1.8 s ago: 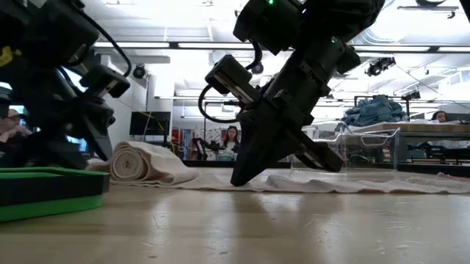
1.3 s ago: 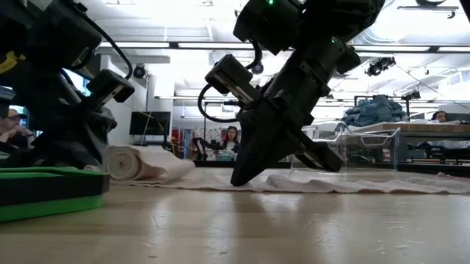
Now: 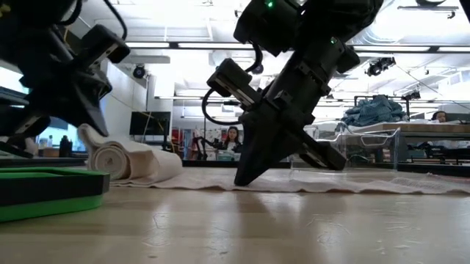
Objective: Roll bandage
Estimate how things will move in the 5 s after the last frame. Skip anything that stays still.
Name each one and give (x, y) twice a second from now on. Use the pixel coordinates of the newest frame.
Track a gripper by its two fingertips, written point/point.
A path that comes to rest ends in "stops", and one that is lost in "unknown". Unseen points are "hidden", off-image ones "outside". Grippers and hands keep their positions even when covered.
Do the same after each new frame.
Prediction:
beige elastic bandage: (220, 174) (226, 173) (231, 171) (237, 173) (239, 175) stops
robot's left gripper: (104, 139)/(104, 139) (129, 135)/(129, 135) (162, 129)/(164, 125) (172, 145)/(185, 127) (99, 140)/(111, 124) (114, 136)/(125, 119) (121, 127)/(136, 91) (117, 160)/(142, 119) (128, 179)/(158, 133) (128, 179)/(159, 133) (145, 182)/(174, 145)

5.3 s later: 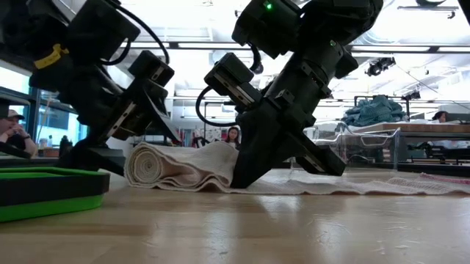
beige elastic bandage: (243, 175) (242, 175) (220, 173) (205, 172) (201, 172) (201, 172) (203, 171) (205, 170) (210, 170) (220, 171) (226, 172)
robot's left gripper: (142, 188)/(174, 151) (152, 179)/(156, 175) (108, 187)/(109, 186) (107, 178)/(108, 177) (102, 179)/(103, 178) (103, 179)/(104, 178) (97, 175)/(98, 174) (114, 157)/(117, 154) (121, 154)/(136, 141) (127, 157)/(144, 141) (126, 158)/(143, 140)
robot's right gripper: (239, 195)/(239, 195) (238, 193)/(238, 193) (233, 189)/(233, 189) (221, 176)/(221, 176) (247, 161)/(247, 161) (244, 186)/(244, 186) (263, 194)/(263, 194) (258, 193)/(258, 193) (257, 193)/(257, 193) (255, 192)/(255, 192) (253, 191)/(253, 191)

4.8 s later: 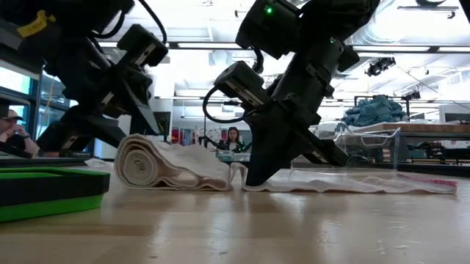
beige elastic bandage: (228, 172) (225, 172) (225, 171) (216, 166) (202, 163) (205, 165) (214, 164) (228, 165) (248, 171) (261, 175) (261, 175)
robot's left gripper: (139, 155)/(156, 136) (128, 163)/(145, 145) (139, 151)/(143, 148) (126, 137)/(126, 137) (123, 135)/(123, 135) (136, 131)/(136, 131) (155, 122)/(155, 122) (180, 120)/(186, 113) (190, 110)/(200, 96) (140, 103)/(148, 91) (135, 136)/(144, 125)
robot's right gripper: (253, 191)/(253, 191) (252, 191)/(252, 191) (249, 189)/(249, 189) (244, 187)/(244, 187) (240, 187)/(240, 187) (238, 187)/(238, 187) (235, 186)/(235, 186) (234, 185)/(234, 185) (235, 185)/(235, 185) (264, 172)/(264, 172) (349, 144)/(349, 144)

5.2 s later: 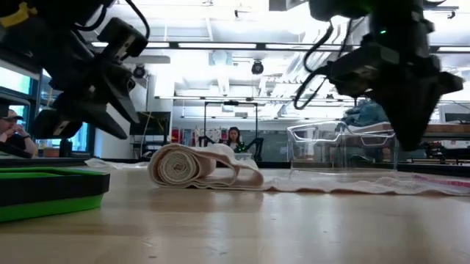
beige elastic bandage: (261, 175) (261, 175) (261, 175) (261, 175) (261, 175) (257, 175) (228, 173) (173, 171) (146, 169) (150, 166) (149, 161)
robot's left gripper: (127, 137)/(136, 126) (177, 104)/(183, 94) (106, 154)/(122, 142) (148, 158)/(174, 131) (163, 176)/(191, 147) (171, 185)/(191, 165) (135, 177)/(136, 176) (81, 162)/(82, 161) (78, 158)/(79, 157) (81, 152)/(82, 152) (92, 142)/(93, 141)
robot's right gripper: (409, 151)/(409, 151) (459, 172)/(459, 172) outside (442, 169)/(442, 169) (439, 168)/(439, 168) (429, 163)/(429, 163) (345, 142)/(345, 142) (217, 159)/(217, 159) (215, 181)/(215, 181) (222, 186)/(222, 186) (223, 186)/(223, 186)

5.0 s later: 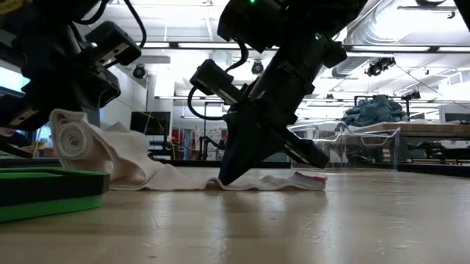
beige elastic bandage: (149, 161) (148, 160) (149, 155) (147, 155) (160, 155) (164, 156) (167, 157) (170, 158) (178, 158) (188, 169) (190, 169)
robot's left gripper: (92, 142)/(93, 141) (86, 141)/(87, 140) (82, 136)/(84, 135) (79, 136)/(80, 136) (108, 132)/(112, 130) (125, 126)/(132, 120) (160, 129)/(167, 122) (128, 133)/(134, 128) (146, 120)/(151, 114) (165, 110)/(171, 103) (104, 106)/(108, 101)
robot's right gripper: (223, 186)/(223, 186) (229, 191)/(229, 191) (239, 196)/(239, 196) (239, 197)/(239, 197) (238, 196)/(238, 196) (237, 196)/(237, 196) (231, 194)/(231, 194) (231, 194)/(231, 194) (228, 192)/(228, 192) (228, 192)/(228, 192) (237, 174)/(237, 174)

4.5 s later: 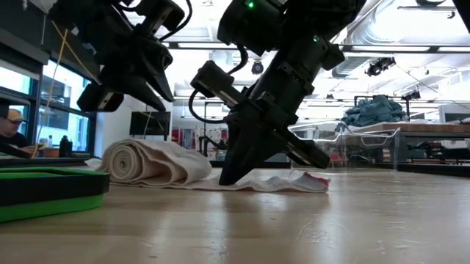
robot's left gripper: (165, 110)/(171, 103) (104, 106)/(108, 101) (103, 109)/(107, 105) (110, 106)/(115, 101) (173, 5)/outside outside outside outside outside outside outside
robot's right gripper: (228, 192)/(228, 192) (237, 174)/(237, 174) (246, 117)/(246, 117) (249, 112)/(249, 112) (261, 119)/(261, 119) (257, 117)/(257, 118) (253, 115)/(253, 115) (253, 114)/(253, 114) (248, 111)/(248, 111) (248, 112)/(248, 112) (261, 118)/(261, 119)

